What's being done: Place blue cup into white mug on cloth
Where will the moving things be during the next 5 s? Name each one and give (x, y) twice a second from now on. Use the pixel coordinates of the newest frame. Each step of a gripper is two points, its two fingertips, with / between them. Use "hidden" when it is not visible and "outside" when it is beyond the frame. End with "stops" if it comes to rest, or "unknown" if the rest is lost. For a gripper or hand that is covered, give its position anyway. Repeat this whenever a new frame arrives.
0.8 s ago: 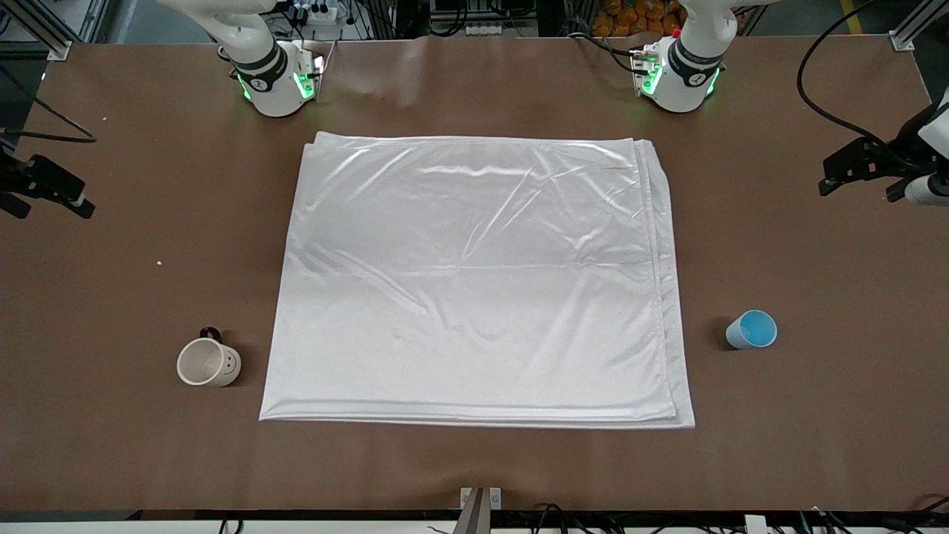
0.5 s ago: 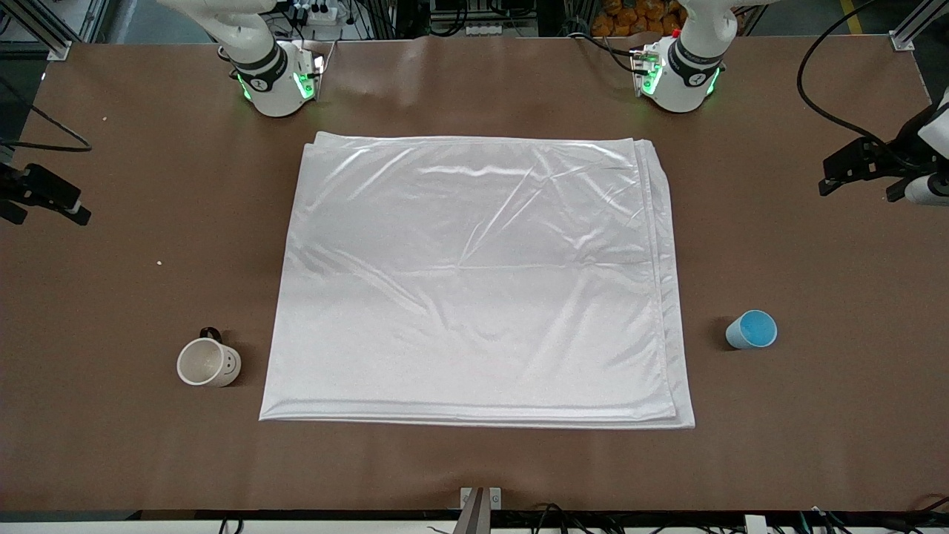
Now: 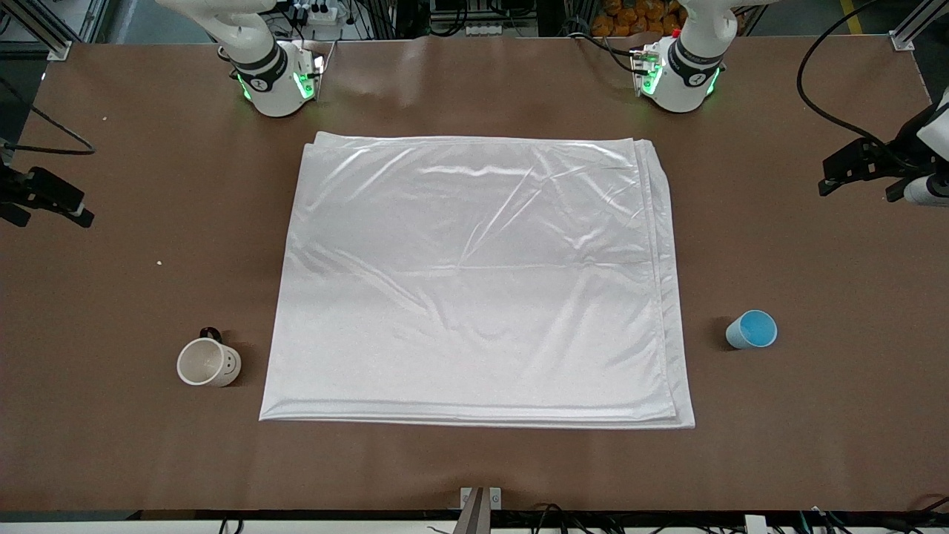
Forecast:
white mug: (209, 360) (209, 360) (209, 360) (209, 360) (209, 360) (213, 362) (216, 363) (328, 336) (461, 295) (497, 292) (502, 294)
blue cup: (752, 329) (752, 329) (752, 329) (752, 329) (752, 329) (751, 334) (759, 345) (765, 349) (701, 341) (638, 317) (598, 303)
left gripper: (90, 223)/(28, 223) (89, 223)/(27, 223) (147, 269)/(116, 264) (199, 310)/(189, 308) (224, 330)/(199, 353) (215, 334)/(203, 351) (214, 336)/(203, 351) (331, 307)/(324, 321) (467, 271)/(461, 283) (502, 269)/(496, 281) (509, 270)/(498, 282)
right gripper: (821, 191)/(888, 197) (819, 224)/(878, 231) (798, 278)/(832, 283) (778, 322)/(791, 327) (760, 331)/(774, 337) (757, 337)/(770, 341) (766, 343)/(778, 347) (773, 345)/(785, 350) (705, 339)/(718, 343) (638, 315)/(650, 321) (598, 302)/(610, 308)

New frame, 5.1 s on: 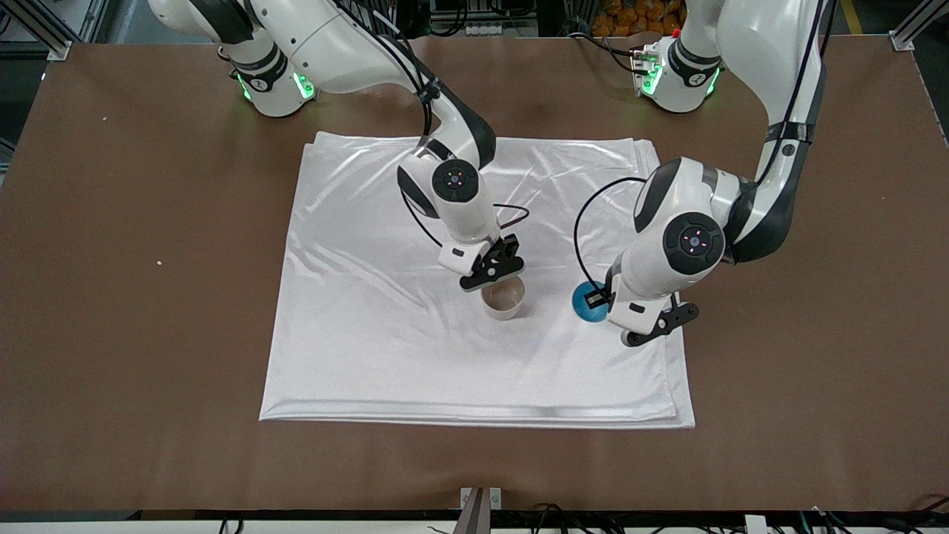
blue cup: (592, 301) (564, 291) (503, 279) (502, 287) stops
left gripper: (510, 270)/(498, 282) (489, 246)/(486, 268) (353, 223)/(316, 223) (219, 221)/(163, 217) (153, 231)/(88, 224) (147, 236)/(82, 229) (149, 236)/(84, 231) (151, 236)/(86, 231) (153, 236)/(87, 231) stops
right gripper: (592, 300)/(603, 306) (564, 289)/(575, 295) (498, 274)/(509, 283) (496, 282)/(508, 291) (494, 285)/(509, 296) (531, 319)/(550, 322) (656, 359)/(684, 356) (735, 349)/(777, 346) (805, 306)/(866, 304) (808, 188)/(878, 190) (796, 184)/(864, 184)

